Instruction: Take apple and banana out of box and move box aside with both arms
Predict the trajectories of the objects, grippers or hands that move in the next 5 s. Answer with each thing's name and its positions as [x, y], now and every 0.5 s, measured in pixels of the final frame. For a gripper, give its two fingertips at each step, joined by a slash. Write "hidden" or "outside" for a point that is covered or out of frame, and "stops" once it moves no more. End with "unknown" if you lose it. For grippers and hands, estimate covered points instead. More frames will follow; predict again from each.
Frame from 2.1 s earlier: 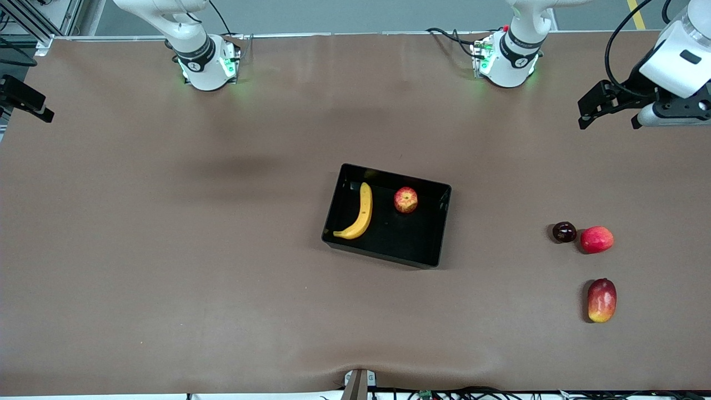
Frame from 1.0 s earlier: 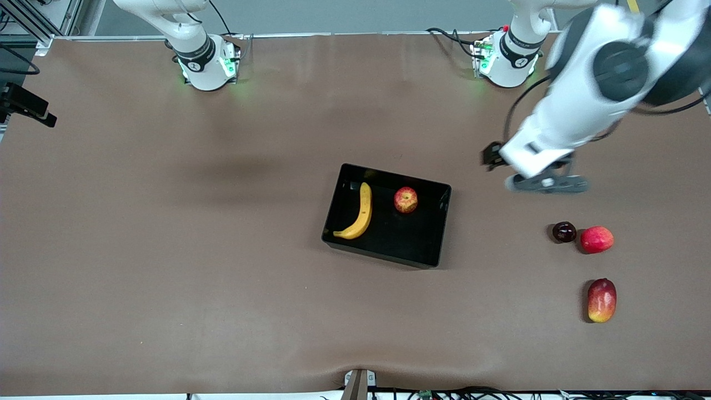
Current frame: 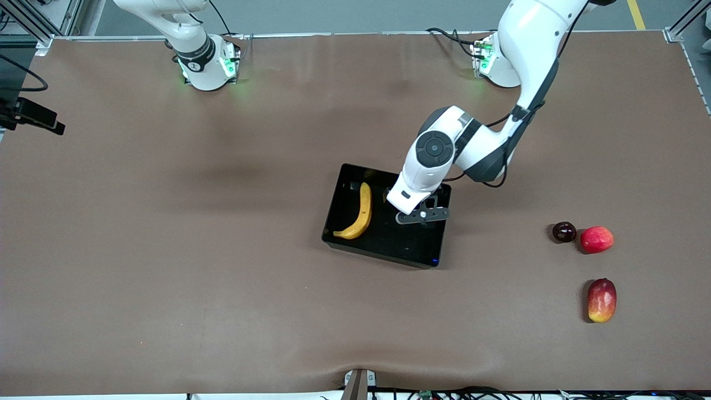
robot's left gripper: [393, 203]/[423, 200] [391, 205]/[420, 201] [393, 207]/[413, 204] [411, 214]/[437, 212] [488, 228]/[515, 230] [522, 249]/[546, 251] [517, 250]/[540, 252] [516, 253]/[551, 256] [463, 231]/[499, 234] [383, 199]/[415, 201] [354, 199]/[383, 200]

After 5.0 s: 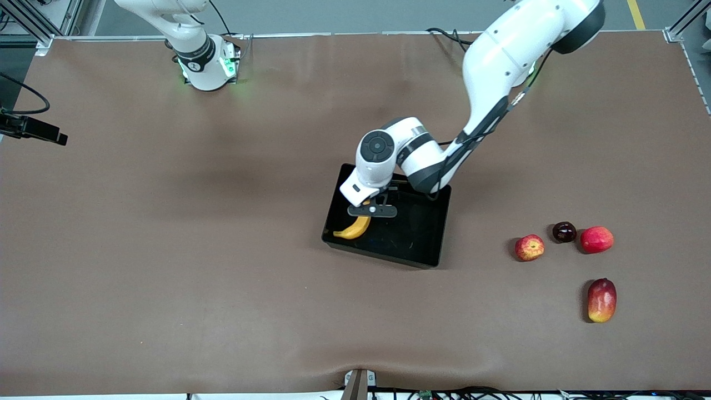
yellow banana: [360, 214] [360, 214] [359, 218] [388, 224] [465, 249] [534, 267] [558, 283] [565, 292] stops
black box: [387, 216] [387, 216] [387, 216] [387, 216] [387, 216] [387, 216] [387, 216] [387, 216] [376, 218] [335, 226] [292, 229]
robot's left gripper: [356, 198]/[385, 199] [355, 203]/[379, 204] [361, 210]/[372, 210] [392, 210]/[406, 210] [470, 235]/[484, 237] [541, 261]/[555, 265] [571, 277]/[584, 280] [568, 284]/[581, 286] [563, 291]/[588, 295] [586, 281]/[628, 287] [615, 257]/[664, 260]
robot's right gripper: [23, 134]/[65, 140] [24, 134]/[65, 140] [24, 134]/[66, 140] [24, 136]/[66, 142] [85, 161]/[127, 163] [195, 198]/[230, 200] [276, 216]/[307, 219] [312, 211]/[336, 217] [328, 211]/[330, 212] [306, 221]/[308, 222] [209, 213]/[211, 213]

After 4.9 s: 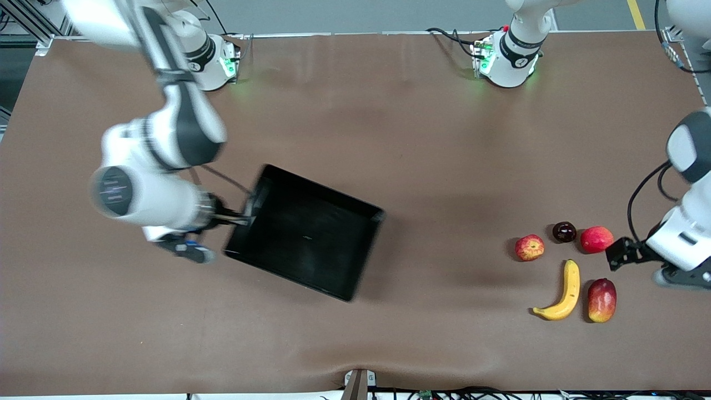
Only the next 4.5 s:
black box: [304, 232] [254, 219] [203, 207] [159, 196] stops
robot's left gripper: [613, 268]/[661, 272] [634, 208]/[688, 210] [620, 158]/[673, 159] [601, 148]/[652, 145] [611, 148]/[662, 144] stops
robot's right gripper: [239, 219]/[241, 219] [129, 208]/[131, 208] [97, 202]/[98, 202] [95, 202]/[104, 202] [46, 239]/[81, 230] [62, 234]/[102, 225] [25, 143]/[70, 139] [1, 106]/[49, 107] [5, 113]/[52, 114] [3, 115]/[51, 114]

